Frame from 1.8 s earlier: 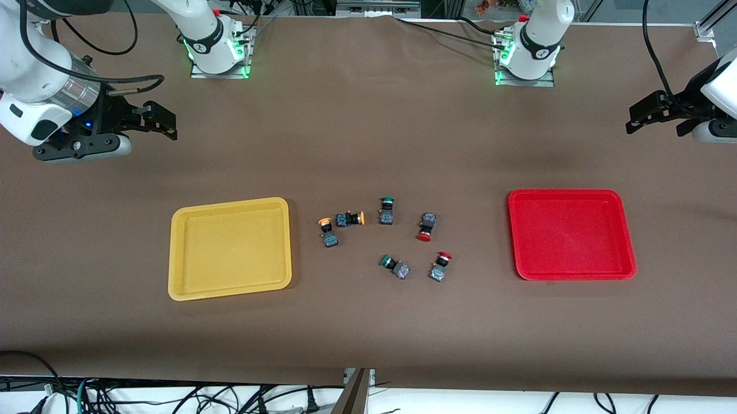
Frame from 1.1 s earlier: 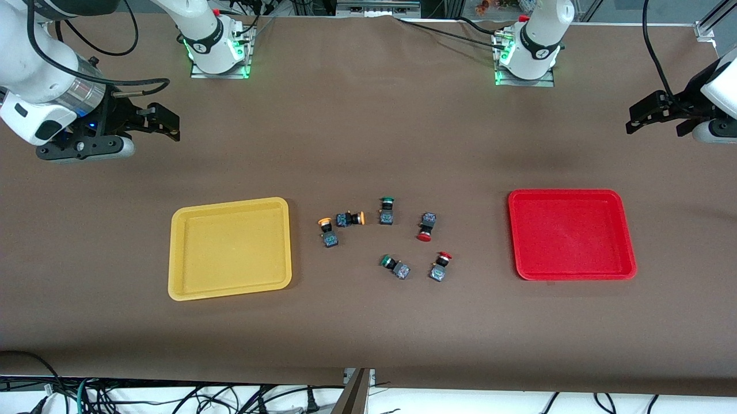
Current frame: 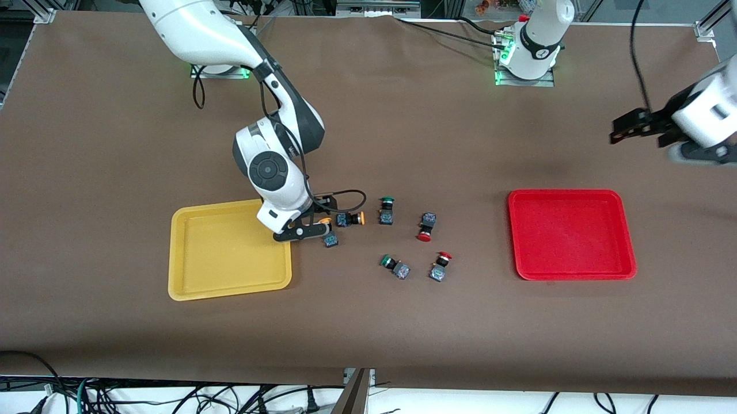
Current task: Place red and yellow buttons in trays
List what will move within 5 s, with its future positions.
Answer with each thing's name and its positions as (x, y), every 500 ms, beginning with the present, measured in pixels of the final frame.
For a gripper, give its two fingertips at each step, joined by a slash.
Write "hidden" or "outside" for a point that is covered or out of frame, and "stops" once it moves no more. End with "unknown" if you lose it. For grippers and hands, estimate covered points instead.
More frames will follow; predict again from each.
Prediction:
yellow push button: (328, 232) hidden hidden hidden (307, 236) hidden hidden hidden (240, 260) stops
red push button: (440, 267) (440, 267) (440, 267) (440, 267) (440, 267) (438, 267) hidden hidden hidden hidden (547, 246)
robot's left gripper: (613, 139)/(657, 142) (508, 201)/(542, 210) (455, 230)/(486, 241) (428, 259)/(456, 274) (424, 262)/(451, 278) (427, 265)/(443, 275) (445, 252)/(457, 260) (545, 243)/(558, 250) (541, 244)/(558, 254) (487, 230)/(517, 246) (422, 218)/(453, 224)
robot's right gripper: (296, 216)/(327, 211) (309, 230)/(338, 225) (320, 236)/(340, 232) (321, 237)/(336, 234) (302, 232)/(317, 229) (242, 255)/(257, 250) (231, 248)/(263, 244) (308, 207)/(336, 220) (342, 200)/(362, 221) (346, 200)/(365, 219) (341, 204)/(361, 224)

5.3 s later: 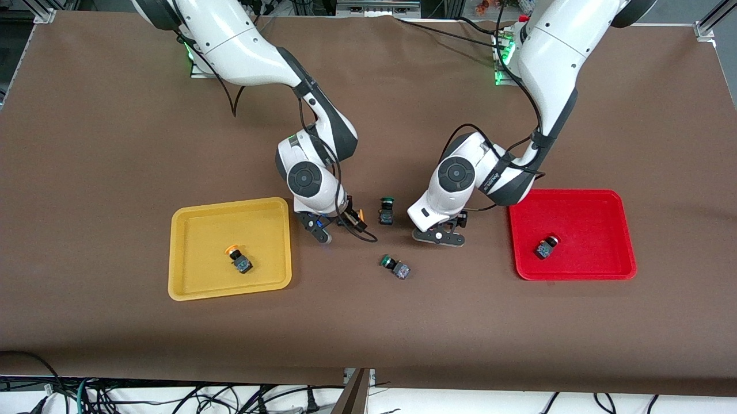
yellow push button: (350, 217) (350, 216) (340, 214) (319, 214) hidden hidden (252, 247) stops
robot's left gripper: (419, 220)/(449, 225) (409, 223)/(439, 229) (416, 227)/(429, 229) (444, 235)/(458, 239) (559, 249)/(573, 258) (582, 243)/(595, 251) (577, 242)/(596, 256) (540, 220)/(572, 242) (537, 192)/(579, 207) (611, 179)/(657, 181) (582, 148)/(629, 153)
robot's right gripper: (340, 204)/(360, 224) (339, 204)/(358, 224) (338, 210)/(349, 218) (299, 221)/(312, 223) (257, 244)/(271, 240) (243, 251)/(275, 241) (233, 234)/(269, 224) (187, 186)/(229, 177) (144, 148)/(188, 141) (133, 142)/(177, 135) (129, 147)/(174, 141)

